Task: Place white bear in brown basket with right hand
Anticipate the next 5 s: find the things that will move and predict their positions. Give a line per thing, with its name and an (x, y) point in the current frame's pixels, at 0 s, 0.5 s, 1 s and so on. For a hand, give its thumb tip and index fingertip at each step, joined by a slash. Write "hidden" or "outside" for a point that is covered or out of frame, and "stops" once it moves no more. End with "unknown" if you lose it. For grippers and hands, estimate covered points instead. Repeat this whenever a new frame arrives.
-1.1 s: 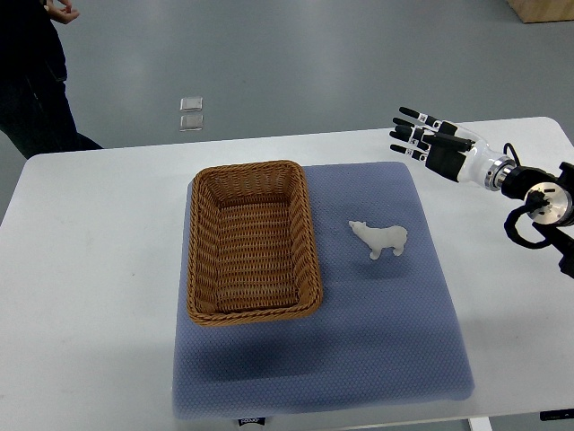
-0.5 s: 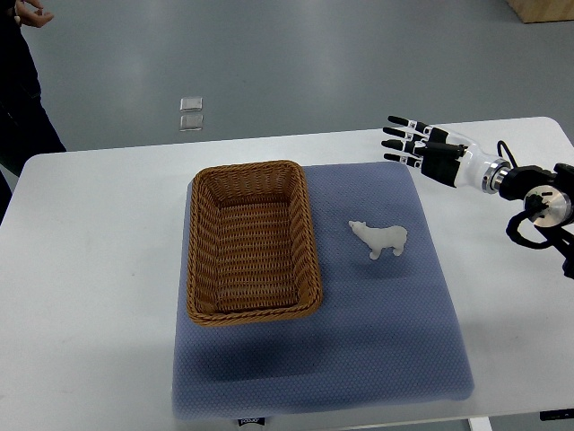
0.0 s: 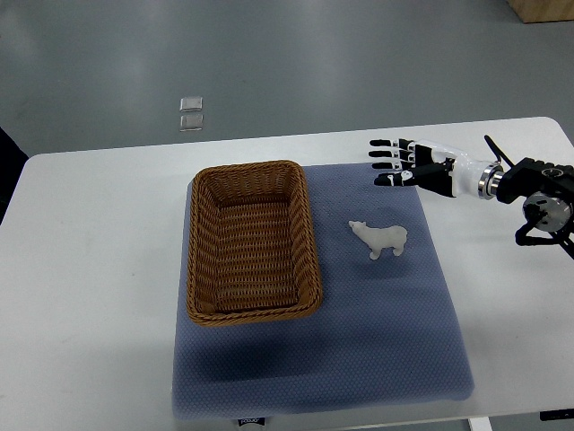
white toy bear: (379, 239) (379, 239) (379, 239) (379, 238) (375, 233) (361, 220) (306, 192) (247, 208) (222, 238) stops
black and white robot hand: (375, 181)/(370, 143) (372, 229)/(348, 173) (385, 259)/(352, 204) (382, 253)/(353, 206) (378, 245)/(363, 217) (364, 232)/(349, 204) (314, 205)/(294, 178) (256, 219)/(233, 195) (257, 233)/(207, 189) (273, 193)/(240, 145) (305, 159)/(292, 122)

